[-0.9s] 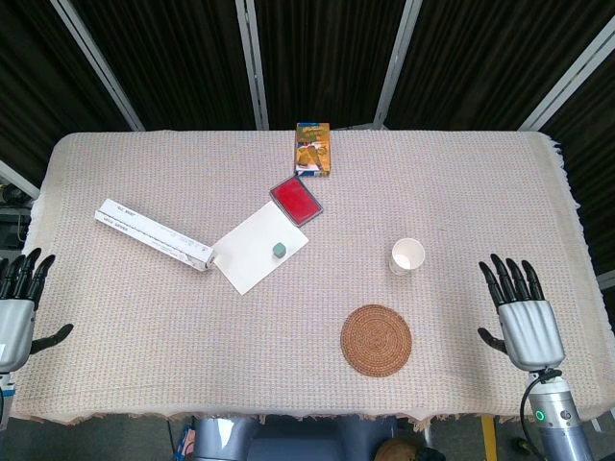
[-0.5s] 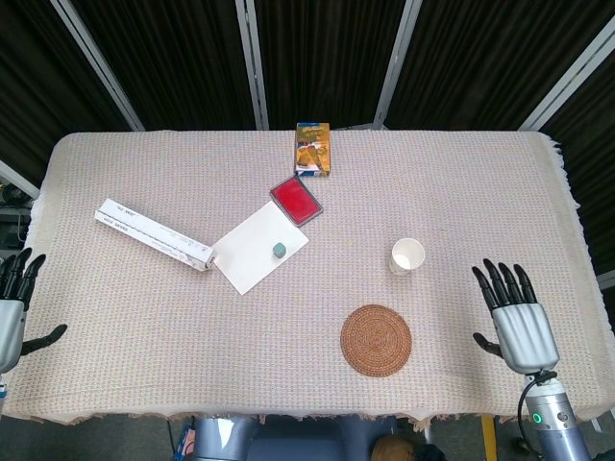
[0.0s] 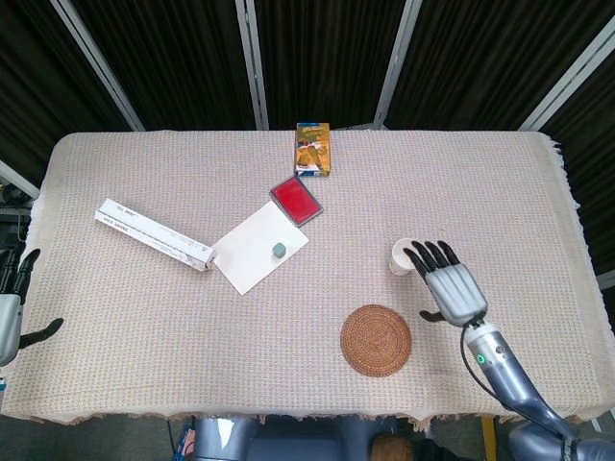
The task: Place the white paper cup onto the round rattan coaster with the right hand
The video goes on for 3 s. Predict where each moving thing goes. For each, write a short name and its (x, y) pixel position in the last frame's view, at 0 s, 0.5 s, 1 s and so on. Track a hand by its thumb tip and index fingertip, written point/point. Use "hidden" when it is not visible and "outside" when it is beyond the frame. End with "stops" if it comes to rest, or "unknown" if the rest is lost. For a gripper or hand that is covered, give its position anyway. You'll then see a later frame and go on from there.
white paper cup: (406, 256) (406, 256) (405, 257) (398, 266) (384, 303) (381, 334) (383, 335)
left robot hand: (62, 320)/(38, 250) (62, 319)/(41, 250) (65, 320)/(45, 251) (68, 322)/(48, 252) (70, 326)/(52, 256) stops
right robot hand: (420, 313)/(404, 249) (402, 285)/(387, 227) (403, 274)/(392, 230) (400, 277)/(388, 241) (390, 315)/(370, 278) (388, 349)/(365, 309) (396, 360)/(361, 302)

